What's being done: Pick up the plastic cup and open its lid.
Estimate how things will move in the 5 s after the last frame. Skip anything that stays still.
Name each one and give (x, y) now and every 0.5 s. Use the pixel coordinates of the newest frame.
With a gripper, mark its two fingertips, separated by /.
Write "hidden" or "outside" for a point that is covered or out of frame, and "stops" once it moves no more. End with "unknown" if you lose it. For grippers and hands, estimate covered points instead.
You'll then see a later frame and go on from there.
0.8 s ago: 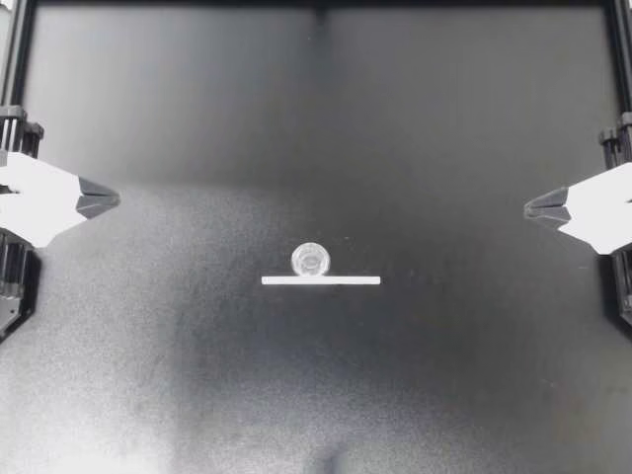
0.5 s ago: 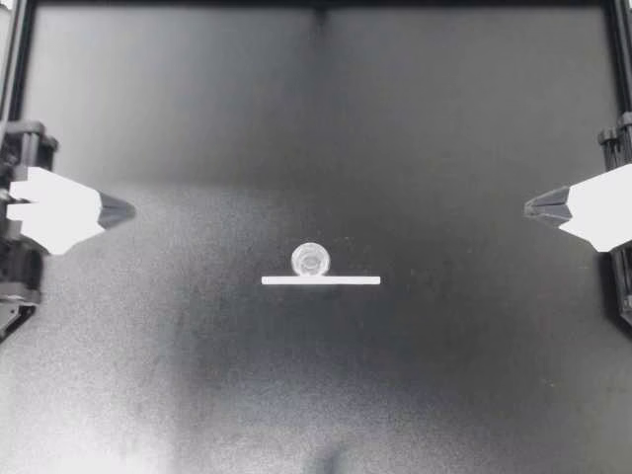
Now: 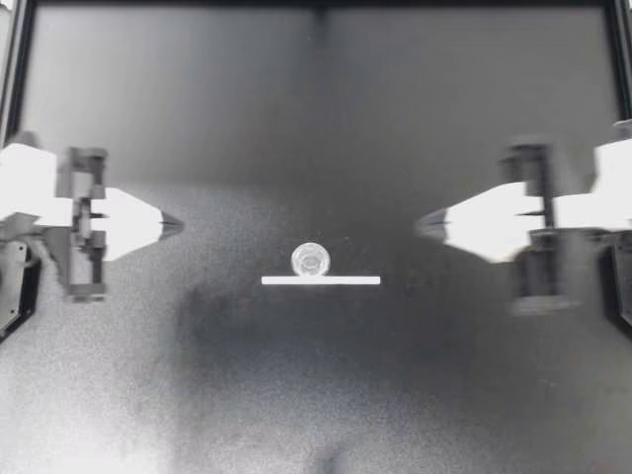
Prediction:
clear plastic cup with lid: (310, 261) (310, 261) (310, 261) (310, 261) (310, 261) (310, 262) (308, 263) (309, 261) (309, 244) (308, 224) (306, 215)
robot's left gripper: (167, 227)/(167, 227) (202, 211)/(203, 265) (259, 232)/(258, 279) (277, 239)/(276, 285) (290, 245)/(289, 290) (298, 245)/(297, 290) (306, 246)/(305, 290) (307, 255)/(307, 280) (303, 240)/(303, 268) (304, 225)/(303, 254) (300, 214)/(298, 244)
robot's right gripper: (434, 222)/(434, 222) (350, 245)/(350, 245) (330, 248)/(330, 248) (318, 251)/(318, 251) (323, 254)/(323, 254) (328, 258)/(328, 258) (325, 259)/(325, 259) (326, 260)/(326, 260) (356, 237)/(356, 237) (362, 263)/(356, 212) (343, 235)/(347, 194)

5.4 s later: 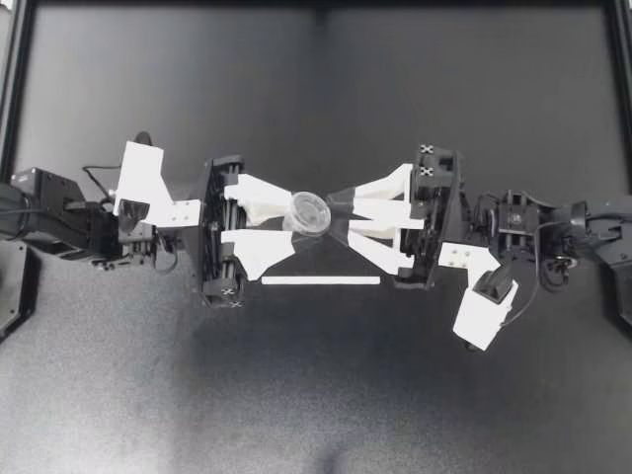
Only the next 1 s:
clear plastic cup with lid: (307, 215) (307, 225) (286, 229)
robot's left gripper: (302, 217)/(300, 246) (300, 226)/(298, 255) (282, 229)/(280, 260)
robot's right gripper: (330, 232)/(335, 191) (356, 216)/(368, 170) (356, 252)/(361, 200)

